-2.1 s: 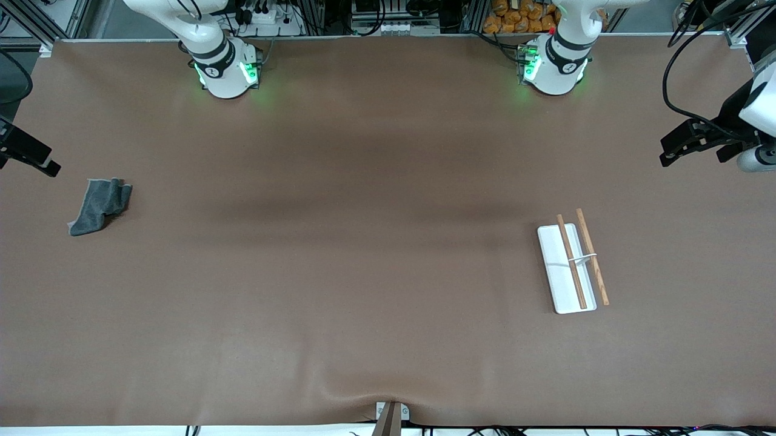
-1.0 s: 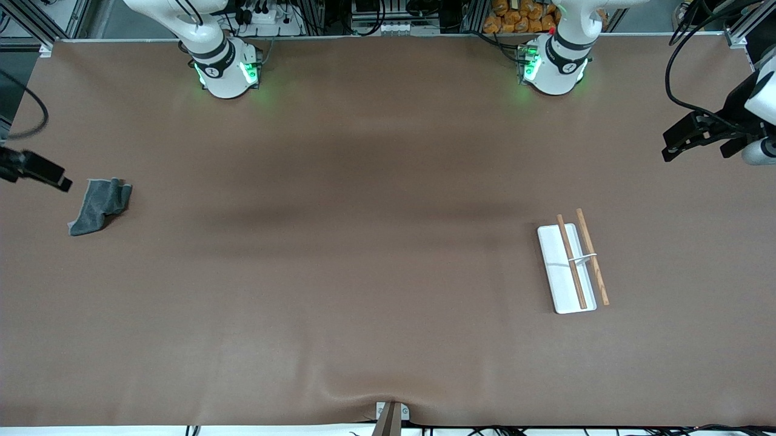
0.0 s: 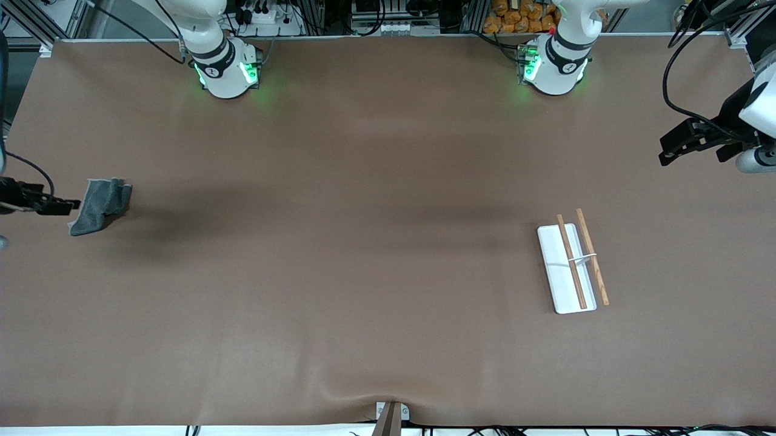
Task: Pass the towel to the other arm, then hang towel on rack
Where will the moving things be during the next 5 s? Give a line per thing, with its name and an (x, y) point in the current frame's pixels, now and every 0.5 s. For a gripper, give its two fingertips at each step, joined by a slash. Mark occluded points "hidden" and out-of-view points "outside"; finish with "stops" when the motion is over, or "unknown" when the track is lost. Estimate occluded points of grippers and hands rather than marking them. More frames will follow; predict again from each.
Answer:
dark grey towel: (101, 203) (101, 203) (101, 203) (112, 202) (126, 200) (140, 198) (195, 197) (252, 197) (311, 210) (362, 224) (394, 231)
robot's left gripper: (663, 162)/(716, 158) (664, 161)/(717, 157) (665, 161)/(717, 157) (662, 163)/(714, 159) (662, 163)/(714, 159) (662, 163)/(714, 159) (650, 177)/(700, 173) (607, 202)/(646, 195) (543, 236)/(574, 221) (493, 236)/(518, 213) (466, 236)/(486, 206)
robot's right gripper: (43, 189)/(77, 204) (69, 203)/(101, 216) (78, 206)/(100, 215) (92, 211)/(108, 217) (102, 206)/(103, 206) (117, 193)/(118, 194) (170, 189)/(171, 190) (228, 192)/(229, 193) (289, 207)/(290, 209) (337, 220)/(337, 222) (373, 227)/(373, 228)

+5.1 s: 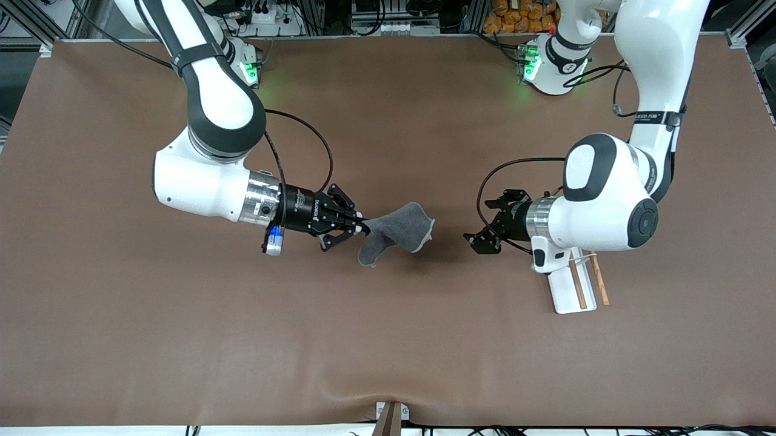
dark grey towel: (398, 231) (398, 232) (398, 233) (398, 233) (398, 233) (397, 233) (413, 235) (465, 248) (468, 261) (546, 253) (541, 257)
robot's left gripper: (466, 236)/(485, 205) (456, 239)/(468, 203) (446, 238)/(456, 200) (439, 242)/(446, 206) (429, 238)/(436, 204) (422, 225)/(424, 214) (431, 225)/(431, 225) (467, 236)/(467, 235) (509, 237)/(510, 237) (553, 240)/(553, 240) (577, 243)/(578, 243)
robot's right gripper: (374, 226)/(374, 228) (374, 227)/(374, 228) (374, 227)/(374, 228) (374, 227)/(374, 228) (375, 227)/(374, 228) (375, 227)/(374, 228) (373, 226)/(373, 231) (364, 212)/(362, 248) (323, 202)/(333, 239) (231, 191)/(258, 218) (132, 192)/(174, 203)

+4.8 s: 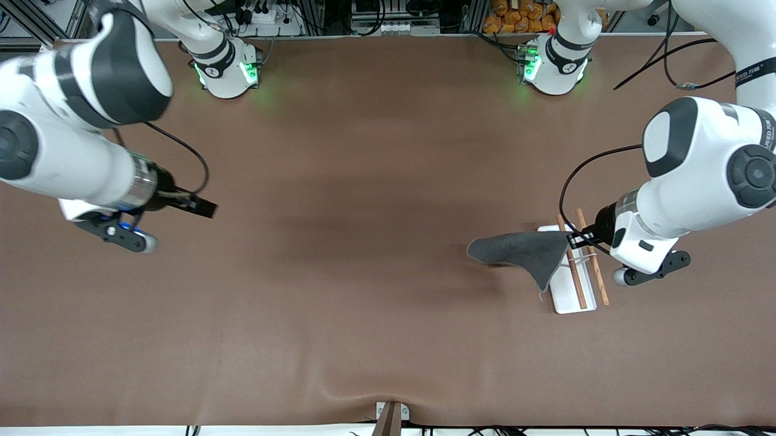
dark grey towel: (526, 254) (557, 259) (562, 255) (571, 254) (577, 254) (582, 253) (586, 253) stops
robot's left gripper: (570, 243)/(571, 243) (586, 243)/(587, 243) (589, 243)/(590, 243) (603, 244)/(604, 244) (627, 244)/(628, 244) (641, 244)/(642, 244) (652, 244)/(652, 244) (658, 246)/(658, 246) (662, 248)/(663, 248) stops
robot's right gripper: (176, 193)/(214, 209) (91, 193)/(134, 200) (70, 196)/(111, 202) (21, 184)/(69, 190) (38, 184)/(87, 188) (24, 178)/(76, 178) (22, 169)/(74, 168) (16, 167)/(69, 166) (15, 167)/(68, 166) (5, 166)/(60, 165) (3, 165)/(58, 164)

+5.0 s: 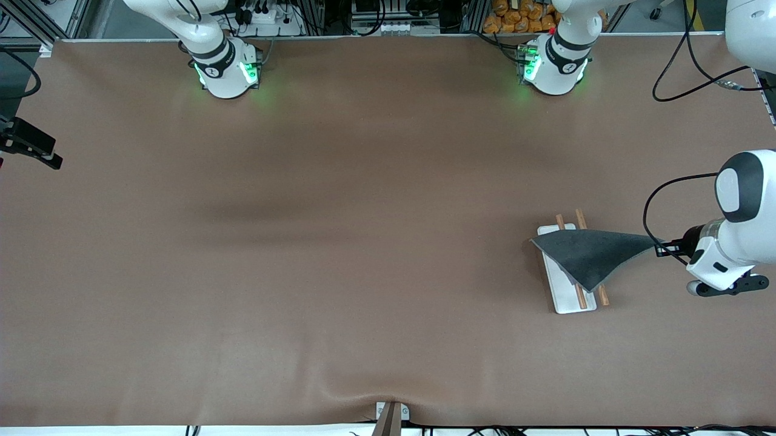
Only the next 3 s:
dark grey towel: (590, 253) (575, 254) stops
robot's left gripper: (662, 250)/(665, 250) (654, 253)/(681, 249) (667, 261)/(711, 255) (671, 229)/(724, 225) (661, 206)/(717, 204) (649, 179)/(703, 178) (649, 155)/(702, 153)
robot's right gripper: (3, 165)/(58, 164) (4, 163)/(59, 162) (18, 161)/(72, 159) stops

